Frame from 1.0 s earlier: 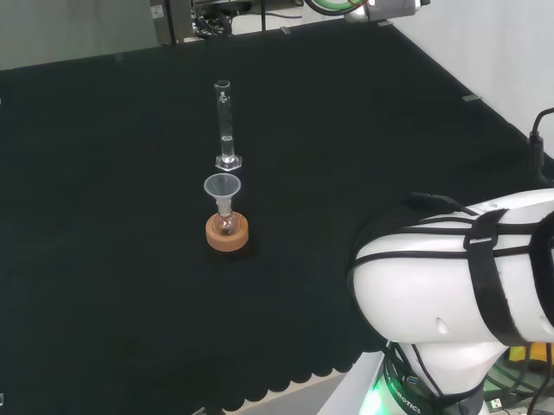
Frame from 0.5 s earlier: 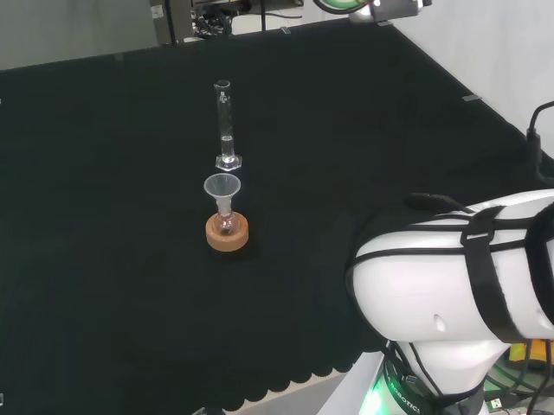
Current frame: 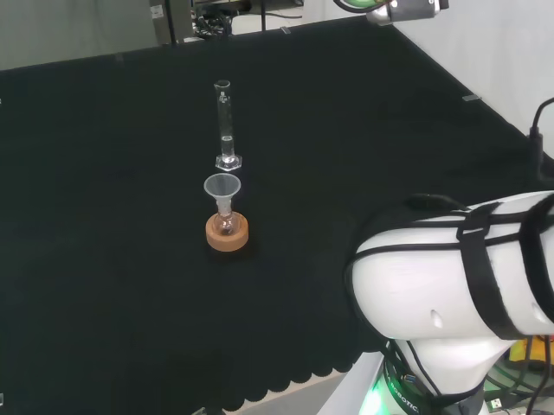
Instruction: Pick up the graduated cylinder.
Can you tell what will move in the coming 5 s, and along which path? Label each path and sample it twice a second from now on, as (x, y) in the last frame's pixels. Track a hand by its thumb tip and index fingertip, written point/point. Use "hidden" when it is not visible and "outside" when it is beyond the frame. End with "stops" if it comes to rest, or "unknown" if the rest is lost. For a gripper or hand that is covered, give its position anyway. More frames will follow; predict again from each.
black and white robot hand: outside outside outside outside (269, 62)/(277, 34) (244, 99)/(248, 66) (242, 112)/(246, 77) (241, 117)/(240, 82) (238, 120)/(235, 86) (231, 123)/(229, 89) (225, 127)/(223, 94)

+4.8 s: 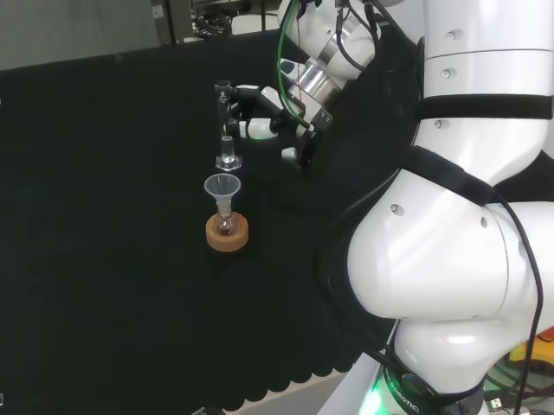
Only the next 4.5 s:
glass graduated cylinder: (226, 127) (226, 127) (226, 127) (225, 128) (225, 127) (225, 127) (225, 126) (227, 126) (231, 120) (239, 106)
black and white robot hand: (227, 127)/(225, 93) (221, 128)/(219, 97) (215, 128)/(212, 101) (208, 130)/(204, 105) (209, 128)/(206, 103) (211, 126)/(207, 102) (213, 124)/(209, 101) (213, 123)/(211, 108) (216, 115)/(216, 105) (222, 102)/(222, 91)

